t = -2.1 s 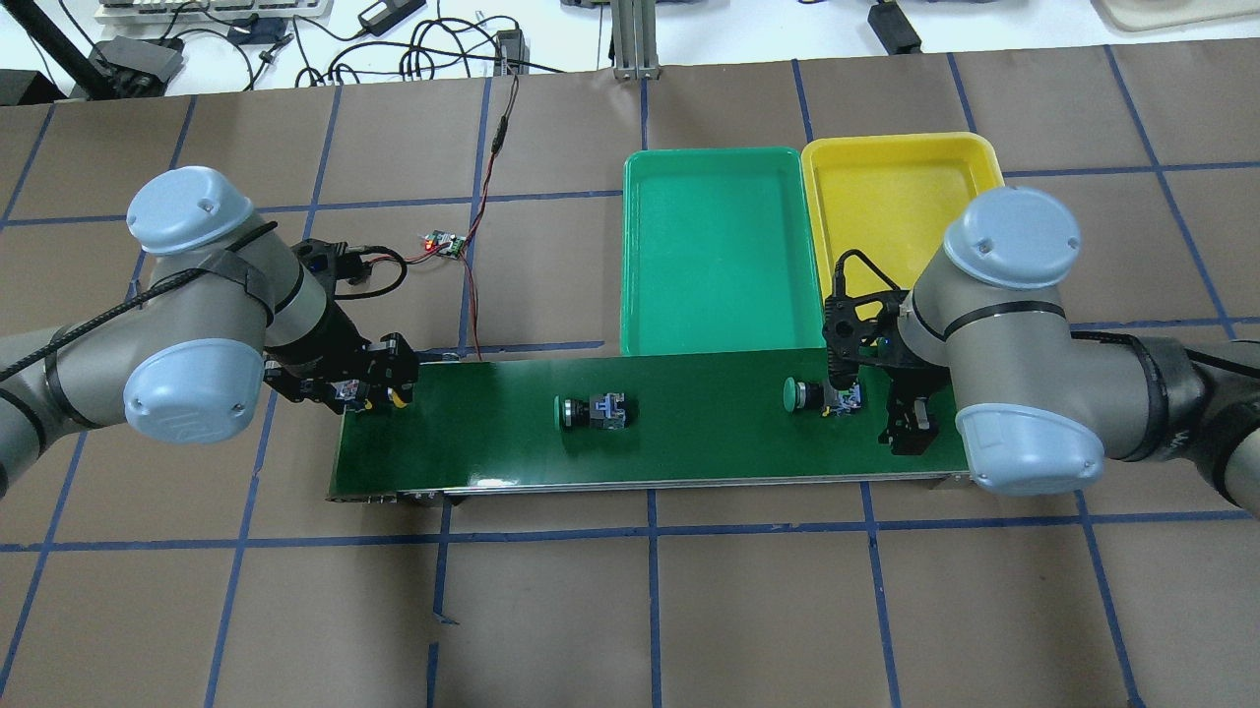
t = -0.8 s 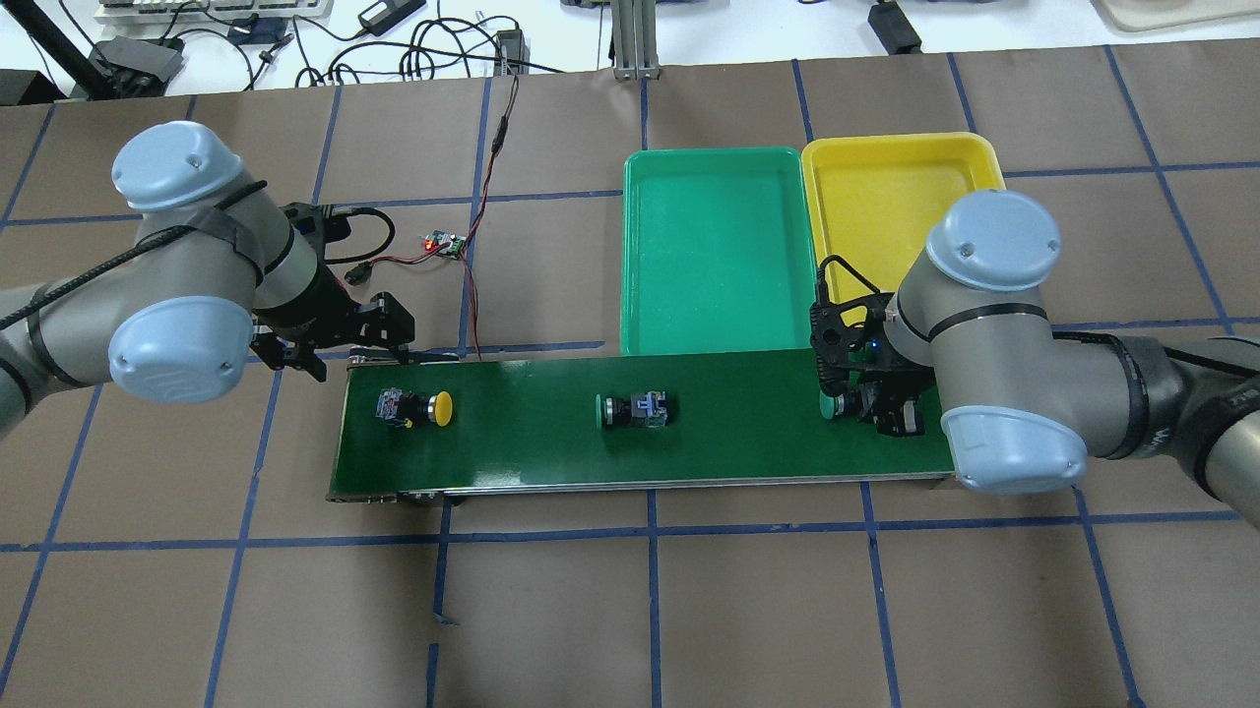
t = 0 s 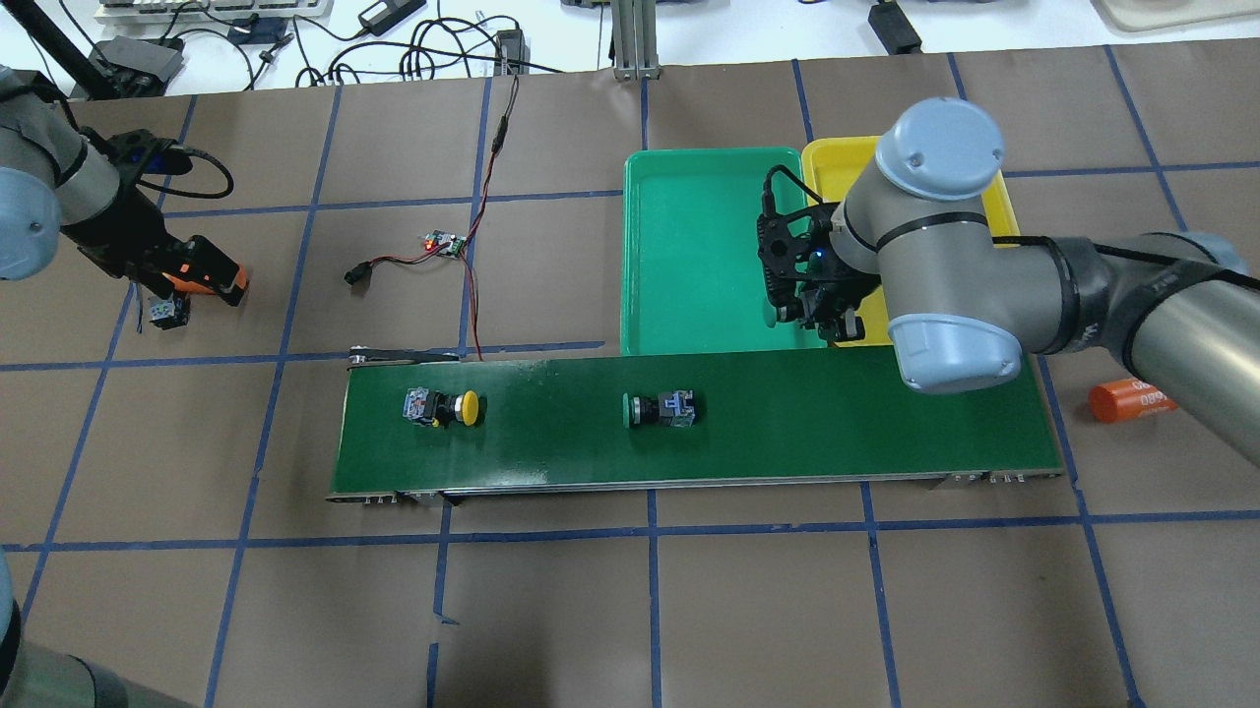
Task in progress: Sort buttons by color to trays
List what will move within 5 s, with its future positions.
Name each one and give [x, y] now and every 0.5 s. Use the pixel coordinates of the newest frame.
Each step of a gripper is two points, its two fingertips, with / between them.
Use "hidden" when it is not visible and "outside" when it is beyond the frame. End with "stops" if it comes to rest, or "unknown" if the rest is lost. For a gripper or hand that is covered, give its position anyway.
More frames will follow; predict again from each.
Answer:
green push button: [803, 309] [767, 259] [757, 269] [750, 286] stops
green push button: [659, 409] [674, 409] [691, 408] [708, 407] [724, 407] [743, 405] [759, 405] [774, 404] [790, 403] [807, 403] [823, 402]
yellow push button: [443, 407] [457, 407] [473, 406] [489, 405] [506, 405] [523, 405] [539, 403] [554, 403] [570, 403] [586, 402] [601, 401]
robot's left gripper: [173, 293]/[237, 299] [137, 258]/[189, 285] [135, 247]/[170, 289] [147, 255]/[166, 303] [150, 277]/[161, 324] [150, 271]/[156, 321] [157, 276]/[160, 326] [160, 278]/[163, 328] [160, 281]/[164, 323] [137, 272]/[148, 312] [127, 286]/[156, 313]
robot's right gripper: [814, 322]/[809, 292] [776, 264]/[770, 234] [781, 280]/[770, 229] [817, 306]/[799, 238] [878, 359]/[857, 289] [896, 397]/[875, 327] [896, 409]/[876, 338] [894, 426]/[874, 356] [890, 433]/[871, 362] [885, 436]/[865, 365] [870, 442]/[848, 371]

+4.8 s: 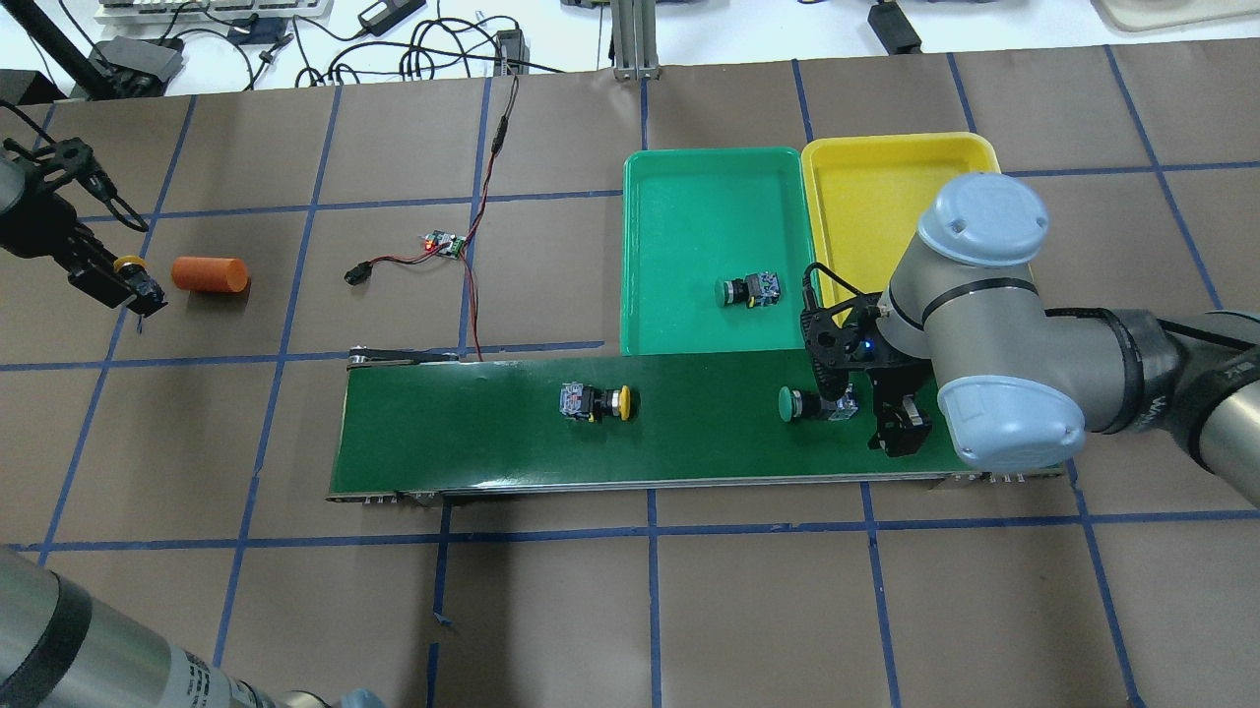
green push button: [817, 403] [833, 401] [836, 372] [826, 325] [792, 286] [786, 317] stops
yellow push button: [595, 401] [611, 401] [627, 400] [643, 399] [660, 399] [674, 399] [692, 398] [711, 398] [728, 397] [745, 397] [761, 396]
yellow push button: [138, 285] [206, 308] [304, 342] [391, 378] [404, 398] [422, 405] [440, 403] [459, 400] [476, 398] [493, 397] [509, 397]
robot's left gripper: [123, 274]/[144, 307] [181, 310]/[224, 324] [283, 339]/[341, 337] [365, 386]/[426, 379] [376, 407]/[438, 397] [380, 398]/[453, 384] [332, 324]/[407, 311] [232, 235]/[305, 230] [183, 218]/[249, 219] [167, 244]/[227, 246] [172, 248]/[230, 250]
robot's right gripper: [874, 440]/[852, 370] [868, 442]/[846, 373] [858, 406]/[849, 377] [841, 338]/[834, 313] [804, 284]/[796, 262] [805, 308]/[784, 251] [833, 314]/[810, 248] [891, 333]/[870, 264] [899, 391]/[882, 319] [891, 413]/[877, 341] [872, 419]/[860, 346]

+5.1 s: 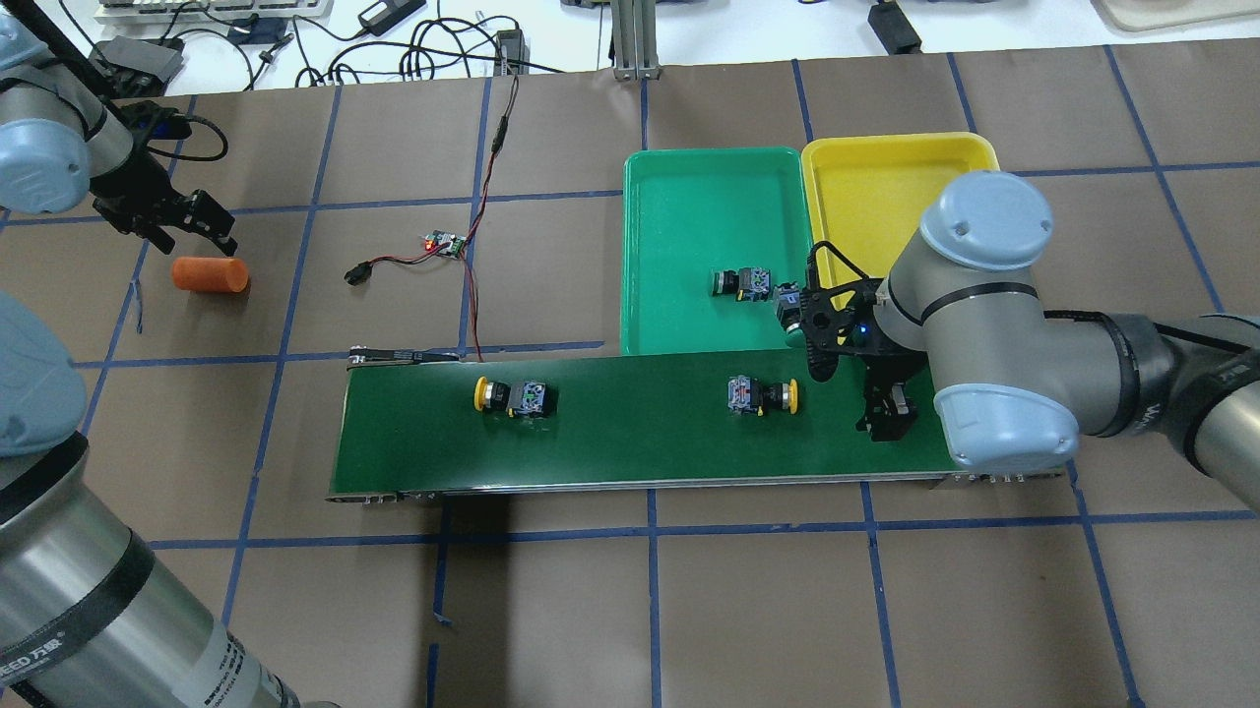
yellow push button: [764, 395] [778, 395] [792, 383] [805, 370] [830, 322] [880, 290] [919, 301] hidden hidden hidden hidden
yellow push button: [512, 397] [526, 397] [541, 397] [556, 396] [573, 395] [587, 393] [602, 393] [618, 392] [634, 392] [650, 391] [665, 391]
plain orange cylinder: [209, 275] [209, 275] [209, 275] [209, 275] [209, 275] [212, 274] [222, 280] [284, 326] [345, 372] [395, 400] [425, 412]
robot's left gripper: [171, 248]/[229, 250] [164, 255]/[221, 257] [163, 260]/[219, 262] [170, 266]/[225, 266] [175, 265]/[230, 263] [184, 272]/[238, 270] [181, 265]/[232, 263] [210, 273]/[271, 269] [301, 370]/[369, 362] [384, 421]/[453, 416] [388, 408]/[461, 403]
robot's right gripper: [864, 422]/[852, 349] [825, 437]/[816, 365] [822, 436]/[813, 366] [817, 405]/[813, 373] [836, 328]/[831, 302] [897, 294]/[893, 269] [940, 301]/[933, 273] [938, 330]/[924, 269] [897, 383]/[877, 315] [891, 404]/[869, 333] [888, 405]/[874, 334]

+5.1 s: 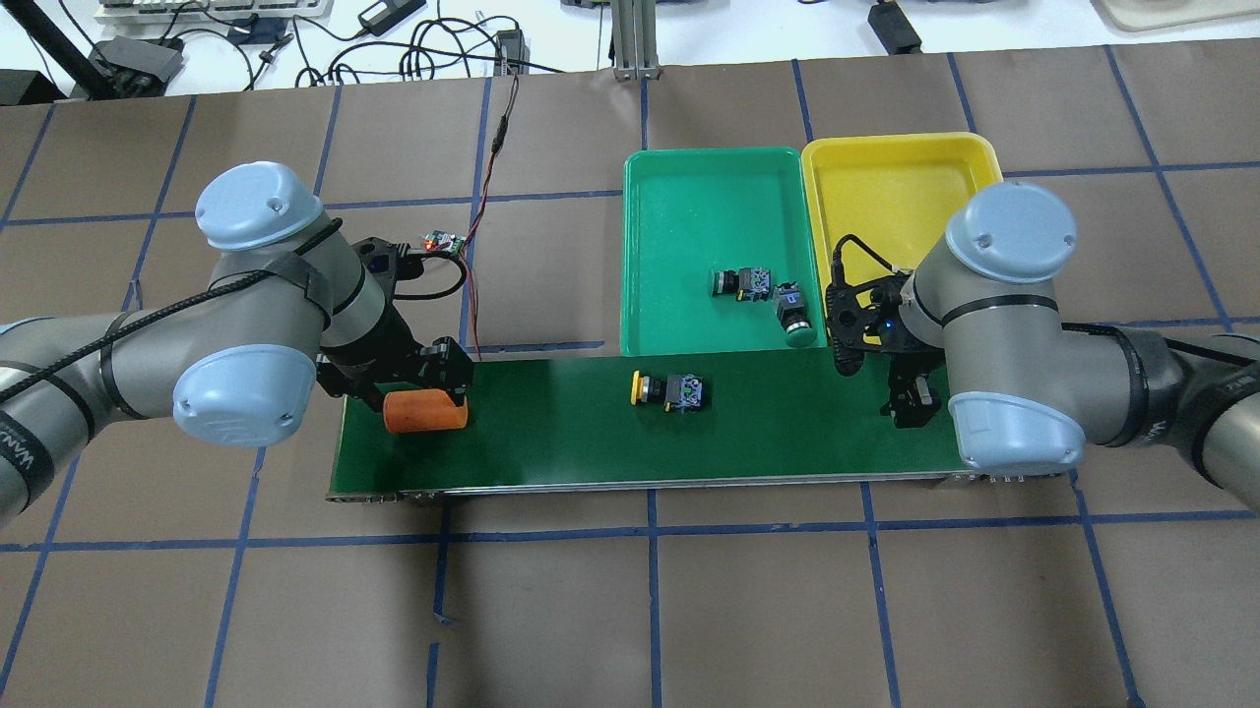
yellow push button: [667, 391] [684, 390] [699, 389] [714, 389] [729, 388] [742, 387] [755, 387] [770, 387] [783, 387] [797, 386] [808, 386]
plain orange cylinder: [425, 411] [440, 411] [455, 411] [470, 411] [484, 411] [499, 410] [512, 409] [525, 409] [540, 408] [556, 407] [568, 407]
robot's left gripper: [384, 404]/[458, 398] [340, 325]/[421, 318] [296, 262]/[387, 256] [285, 256]/[377, 250] [287, 256]/[379, 253] [275, 241]/[368, 242] [273, 235]/[366, 237] [271, 238]/[363, 239] [261, 233]/[356, 233] [269, 250]/[363, 252] [267, 252]/[361, 252]
robot's right gripper: [886, 407]/[875, 335] [879, 417]/[871, 345] [873, 417]/[865, 345] [873, 417]/[864, 345] [874, 417]/[865, 345] [874, 417]/[865, 345] [874, 418]/[864, 346] [872, 418]/[863, 346] [846, 425]/[834, 353] [834, 428]/[821, 355] [831, 414]/[823, 371]

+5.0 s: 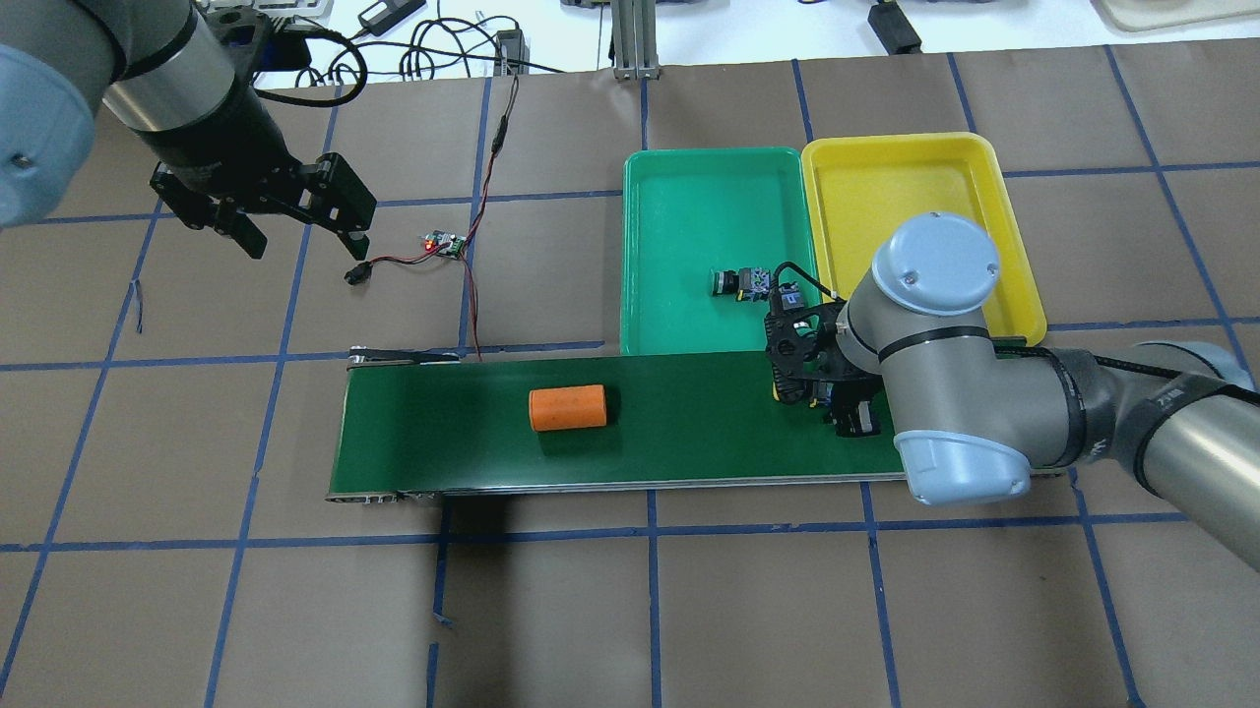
yellow push button: [807, 387] [813, 371] [823, 326] [855, 299] stops
plain orange cylinder: [567, 407] [581, 409] [596, 407] [610, 407] [623, 407] [636, 407] [650, 406] [665, 405] [681, 405] [696, 404] [710, 403]
robot's right gripper: [831, 417]/[822, 368] [831, 389]/[825, 357] [842, 337]/[837, 305] [874, 317]/[870, 287] [878, 311]/[873, 278] [879, 318]/[869, 252] [872, 287]/[859, 217] [899, 260]/[877, 183] [956, 274]/[925, 185] [979, 290]/[947, 191] [950, 287]/[965, 192]

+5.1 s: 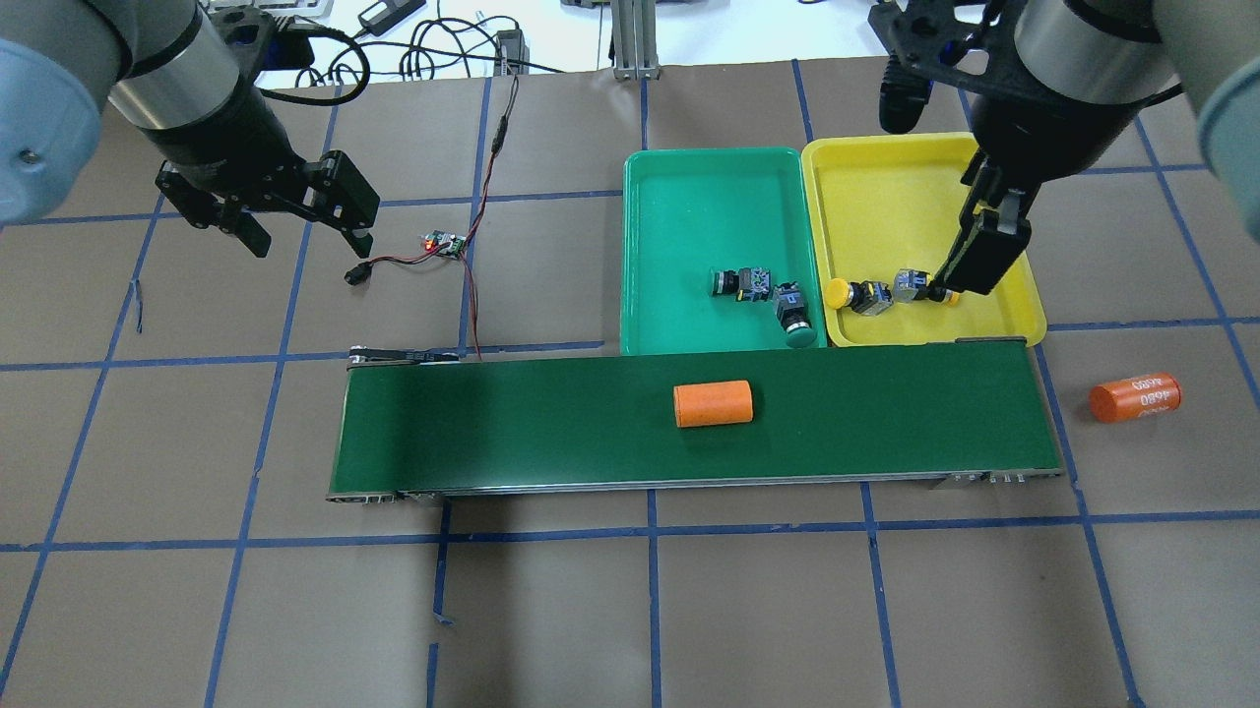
plain orange cylinder: [713, 403] [729, 403] [744, 403] [760, 401] [777, 401] [793, 400] [808, 399] [824, 399] [840, 398] [855, 397] [864, 397]
robot's right gripper: [943, 281]/[972, 189] [912, 245]/[1008, 195] [910, 221]/[1030, 212] [908, 220]/[1030, 216] [909, 221]/[1031, 216] [905, 233]/[1025, 229] [901, 242]/[1020, 238] [892, 247]/[1009, 244] [890, 249]/[1007, 246] [879, 251]/[994, 250] [894, 251]/[1011, 247]

